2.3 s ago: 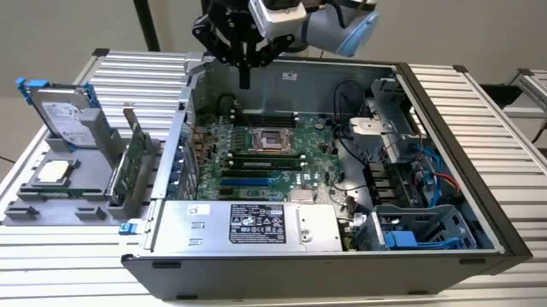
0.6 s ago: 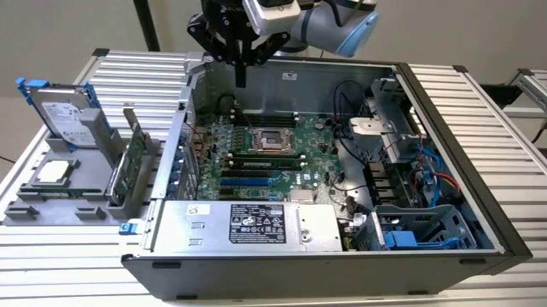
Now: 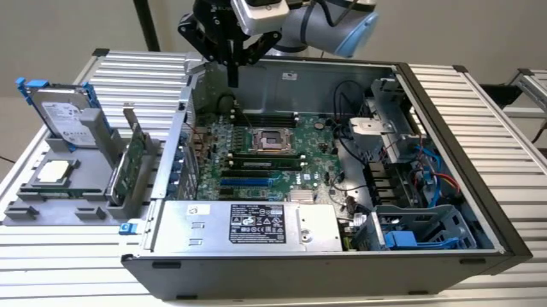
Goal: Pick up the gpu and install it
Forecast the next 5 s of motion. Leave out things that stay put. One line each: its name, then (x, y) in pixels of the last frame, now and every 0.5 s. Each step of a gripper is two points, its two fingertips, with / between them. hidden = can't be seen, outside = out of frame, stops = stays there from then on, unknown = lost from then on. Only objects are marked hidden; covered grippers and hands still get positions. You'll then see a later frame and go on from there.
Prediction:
gripper: (235, 85)/(235, 85) (230, 85)/(230, 85) (224, 85)/(224, 85) (218, 85)/(218, 85) (211, 84)/(211, 84) (205, 84)/(205, 84) (199, 84)/(198, 84) (192, 84)/(192, 84) (186, 84)/(186, 84) (178, 84)/(178, 84) (171, 84)/(171, 84)

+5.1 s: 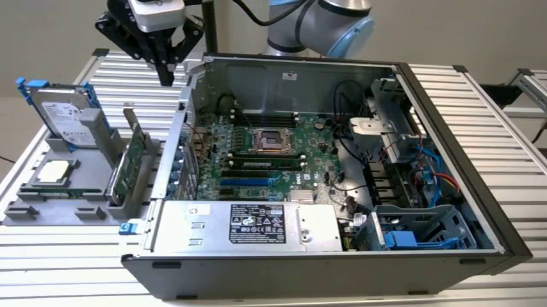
gripper: (170, 84)/(170, 84) (162, 84)/(162, 84) (155, 84)/(155, 84) (147, 83)/(147, 83) (140, 83)/(140, 83) (132, 83)/(132, 83) (124, 83)/(124, 83) (117, 83)/(117, 83) (111, 82)/(111, 82) (104, 82)/(104, 82) (99, 82)/(99, 82)

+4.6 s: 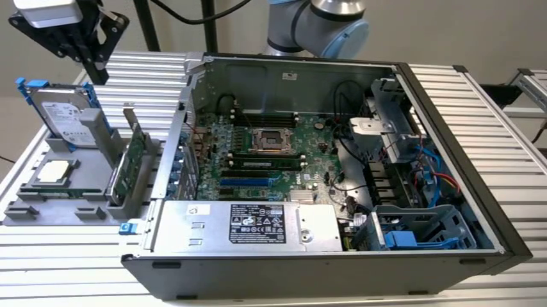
gripper: (103, 82)/(103, 82) (99, 82)/(99, 82) (98, 82)/(98, 82) (98, 82)/(98, 82) (98, 82)/(98, 82) (125, 76)/(62, 73) (126, 77)/(63, 74) stops

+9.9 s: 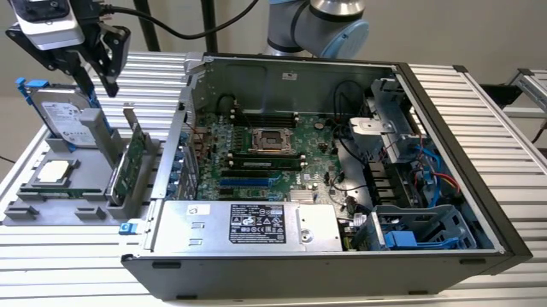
gripper: (130, 89)/(70, 86) (131, 90)/(71, 87) (131, 92)/(71, 89) (131, 93)/(72, 90) (132, 94)/(73, 91) (132, 95)/(74, 92) (133, 96)/(74, 93) (133, 97)/(75, 94) stops

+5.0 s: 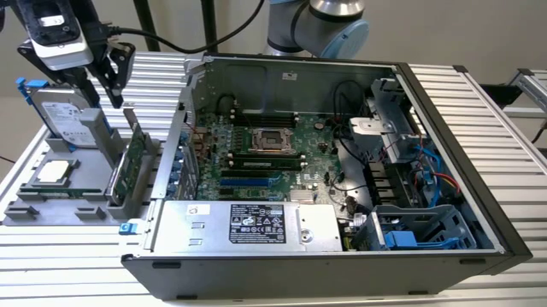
gripper: (134, 101)/(77, 98) (135, 102)/(77, 99) (135, 103)/(78, 100) (136, 105)/(79, 102) (136, 106)/(80, 103) (137, 107)/(80, 104) (137, 109)/(81, 106) (137, 113)/(81, 110) (137, 117)/(80, 114) (136, 121)/(79, 118) (135, 125)/(78, 122)

